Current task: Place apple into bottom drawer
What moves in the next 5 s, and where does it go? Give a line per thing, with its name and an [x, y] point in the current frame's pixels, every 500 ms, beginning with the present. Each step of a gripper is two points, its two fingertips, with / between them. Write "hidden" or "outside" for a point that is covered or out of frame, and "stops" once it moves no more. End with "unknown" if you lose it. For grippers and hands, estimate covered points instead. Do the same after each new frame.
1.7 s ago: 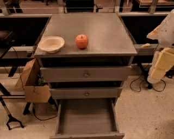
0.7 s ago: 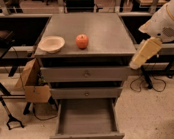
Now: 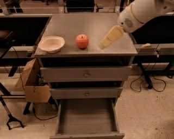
red apple: [82, 42] [82, 42] [82, 42] [82, 42] [82, 42] [82, 42] [82, 42] [83, 41] [85, 38] [90, 33] [104, 27]
robot gripper: [101, 47]/[104, 43] [84, 36]/[87, 33] [74, 32]/[78, 29] [70, 33]/[74, 30] [69, 37]/[72, 34] [68, 41]/[71, 37] [67, 45]/[71, 41] [70, 45]/[72, 39] [75, 43]/[77, 36] [82, 39]/[85, 31] [96, 33]/[98, 26]

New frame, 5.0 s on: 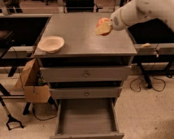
red apple: [104, 27] [114, 40] [117, 65] [116, 69] [113, 80] [111, 93] [108, 96] [103, 100] [93, 108] [88, 111] [83, 114]
robot gripper: [96, 33]/[98, 26] [108, 48]/[108, 39] [113, 73]/[113, 64] [111, 77]/[111, 67] [107, 87]/[108, 78] [104, 97]/[105, 90] [101, 100]/[102, 93] [96, 104]/[98, 97] [87, 112]/[89, 106] [82, 114]/[84, 109] [77, 117]/[79, 112]

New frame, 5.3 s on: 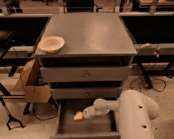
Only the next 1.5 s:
red apple: [79, 116] [77, 118] [76, 120] [76, 121]
robot gripper: [74, 119]/[76, 114] [72, 120]/[74, 116] [71, 122]/[73, 118] [70, 123]/[73, 118]

